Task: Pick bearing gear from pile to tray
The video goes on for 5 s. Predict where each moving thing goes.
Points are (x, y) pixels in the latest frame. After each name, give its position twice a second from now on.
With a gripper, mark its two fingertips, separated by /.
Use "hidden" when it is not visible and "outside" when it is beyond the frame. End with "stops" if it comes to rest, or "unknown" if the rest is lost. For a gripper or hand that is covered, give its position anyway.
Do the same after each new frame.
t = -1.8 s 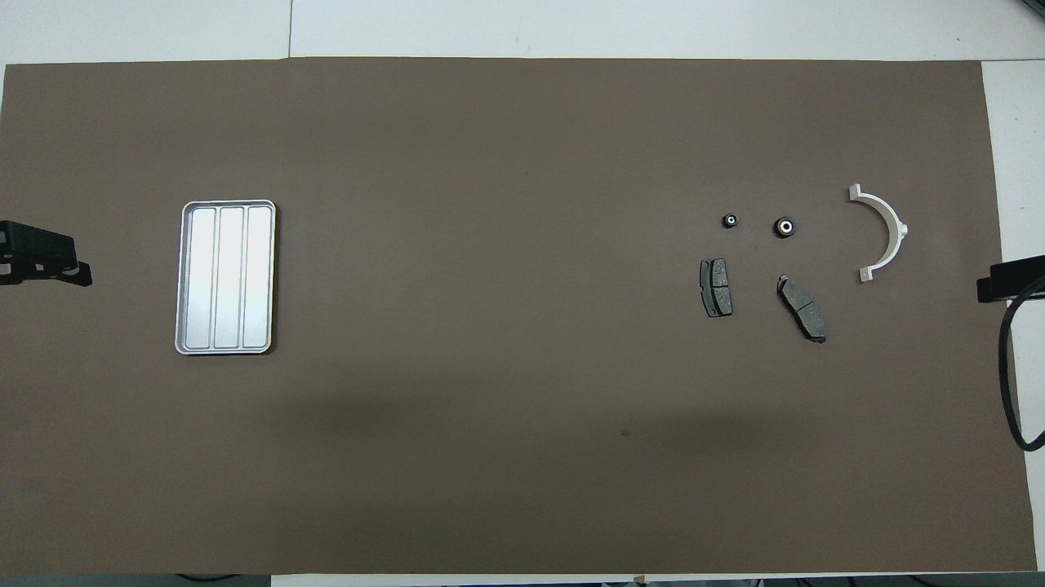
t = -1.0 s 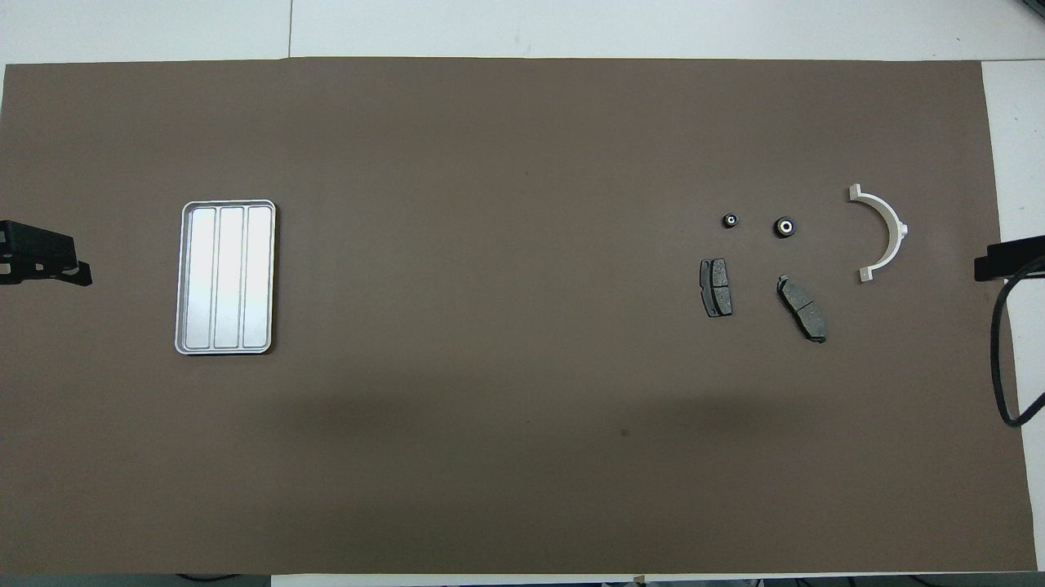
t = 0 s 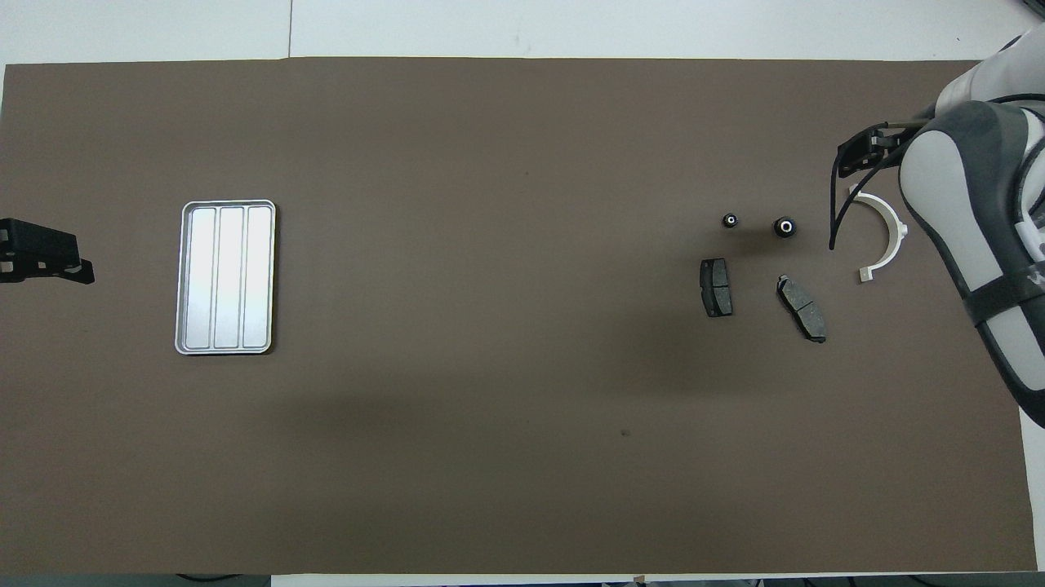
robot's left gripper: (81, 272)/outside (86, 284)/outside (90, 283)/(1, 313) (102, 284)/(17, 319) (107, 283)/(22, 317) (113, 276)/(29, 310) (136, 271)/(54, 308) (160, 261)/(82, 301) (185, 283)/(110, 320) (210, 290)/(138, 327) (221, 285)/(151, 321)
robot's right gripper: (913, 168)/(845, 168) (861, 184)/(799, 186) (841, 195)/(782, 198) (820, 212)/(764, 215) (812, 224)/(763, 227) (796, 225)/(776, 227) (797, 194)/(775, 196) (668, 206)/(644, 206) (551, 262)/(527, 262) (515, 289)/(494, 288) (515, 294)/(495, 293)

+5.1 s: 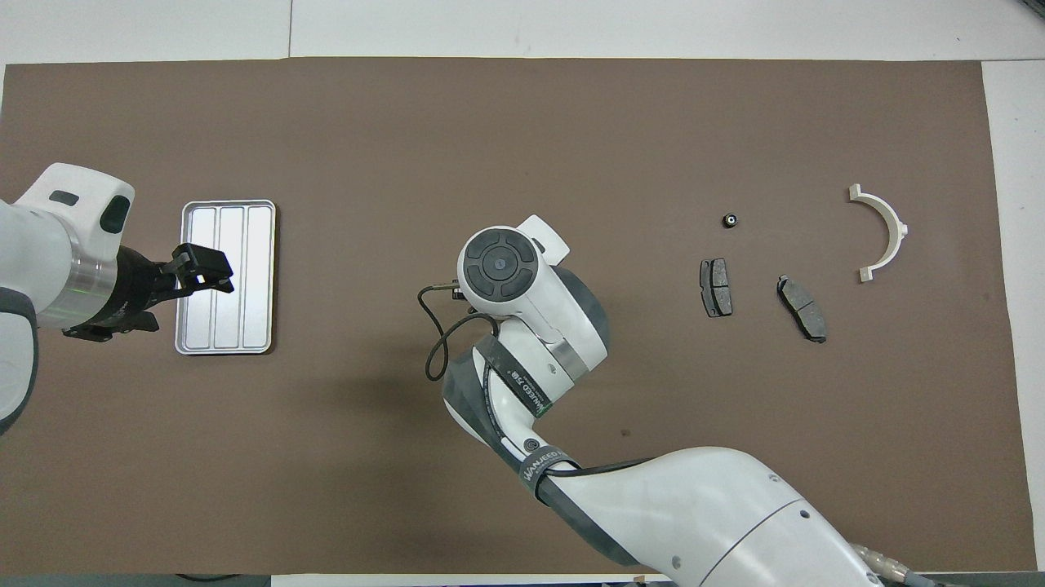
robot's left gripper: (223, 281)/(153, 318) (228, 276)/(161, 314) (274, 264)/(211, 301) (384, 241)/(328, 280) (508, 264)/(459, 299) (524, 265)/(478, 299) (511, 269)/(467, 303) (516, 276)/(471, 310) (518, 283)/(476, 313) (514, 285)/(477, 312) (500, 288)/(483, 300)
robot's right gripper: (515, 294)/(495, 294) (524, 294)/(487, 294) (578, 245)/(528, 240) (740, 168)/(686, 168) (784, 176)/(732, 182) (763, 199)/(715, 204) (752, 216)/(712, 221) (748, 221)/(714, 225) (756, 220)/(721, 224) (744, 222)/(725, 224) (739, 220)/(725, 222)

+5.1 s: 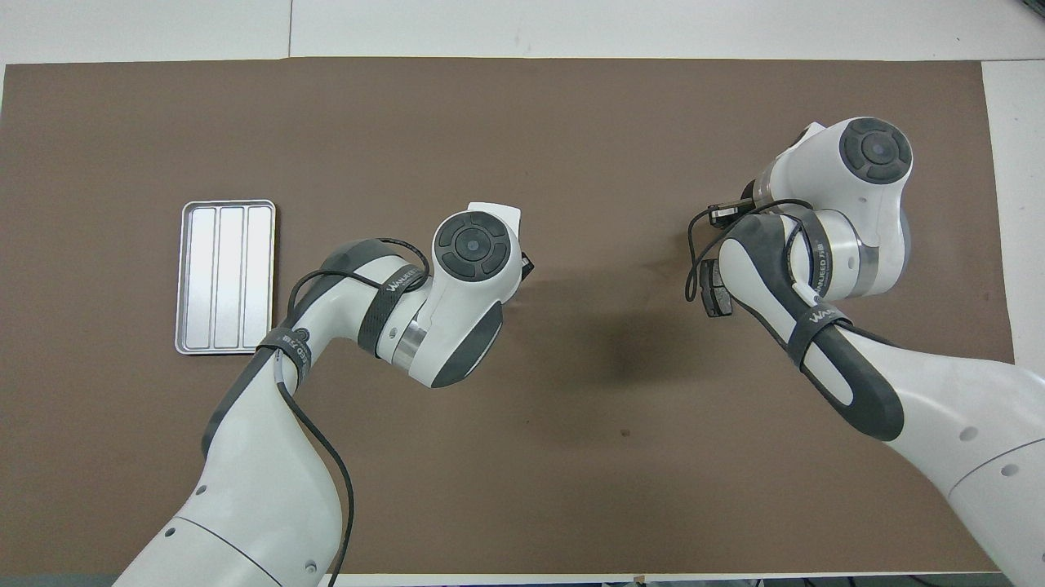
larger black bearing gear: hidden hidden (258, 289) (227, 289) (232, 299) (238, 302) (238, 302) hidden (238, 302) stops
robot's left gripper: (498, 288)/(481, 301) (394, 265)/(374, 277) (274, 280)/(252, 288) (228, 278)/(207, 286) (239, 294)/(218, 301) (245, 299)/(225, 306) (244, 273)/(198, 288) (381, 254)/(337, 282) (493, 259)/(456, 287) (504, 263)/(470, 289) (509, 279)/(477, 303)
robot's right gripper: (738, 218)/(724, 220) (702, 206)/(686, 207) (571, 258)/(555, 259) (511, 302)/(496, 302) (510, 298)/(495, 298) (534, 291)/(479, 291) (634, 222)/(570, 220) (825, 188)/(749, 196) (958, 230)/(873, 242) (970, 268)/(885, 278) (991, 255)/(901, 265)

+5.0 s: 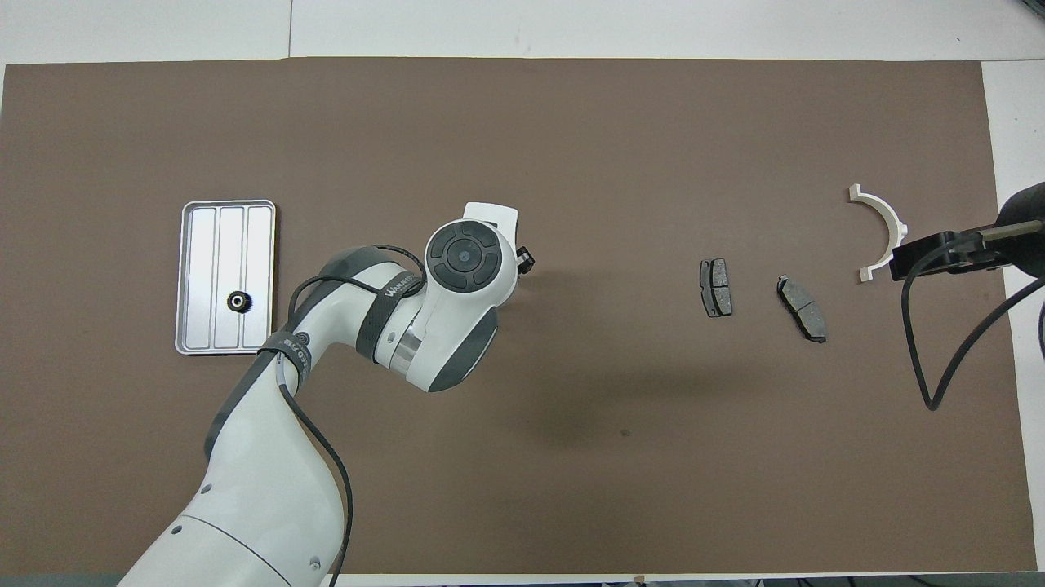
smaller black bearing gear: hidden hidden hidden hidden (192, 241) (208, 250) stops
robot's left gripper: (509, 279)/(477, 303) (494, 290)/(482, 299) (364, 246)/(351, 255) (205, 239)/(189, 245) (206, 241)/(192, 247) (209, 243)/(196, 250) (213, 246)/(200, 252) (214, 230)/(160, 255) (146, 229)/(78, 261) (83, 233)/(0, 266) (56, 256)/outside
robot's right gripper: (991, 255)/(901, 265) (993, 255)/(903, 265) (995, 255)/(905, 265) (996, 255)/(906, 265) (999, 252)/(908, 262) (1021, 246)/(928, 254) (1040, 241)/(944, 248) (1037, 247)/(941, 254) stops

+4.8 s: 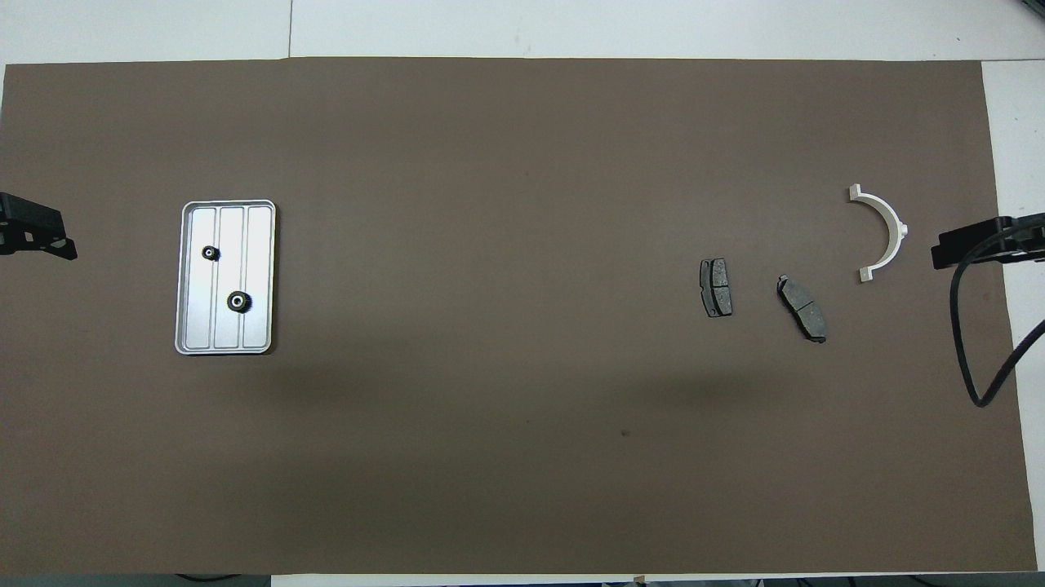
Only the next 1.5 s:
robot's left gripper: (60, 250)/outside (68, 258)/outside (88, 257)/outside (104, 254)/(15, 268)

